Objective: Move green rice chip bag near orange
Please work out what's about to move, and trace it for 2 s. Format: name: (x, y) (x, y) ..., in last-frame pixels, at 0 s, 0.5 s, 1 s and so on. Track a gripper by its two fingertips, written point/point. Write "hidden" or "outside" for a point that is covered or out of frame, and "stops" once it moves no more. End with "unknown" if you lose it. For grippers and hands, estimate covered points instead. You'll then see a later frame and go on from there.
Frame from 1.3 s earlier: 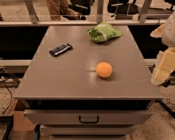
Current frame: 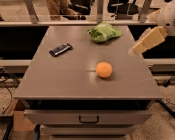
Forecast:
robot gripper with yellow fingers: (131, 54)/(130, 51) (128, 50)/(127, 47) (125, 46)/(124, 43) (124, 45)/(123, 43) (126, 49)/(125, 46)

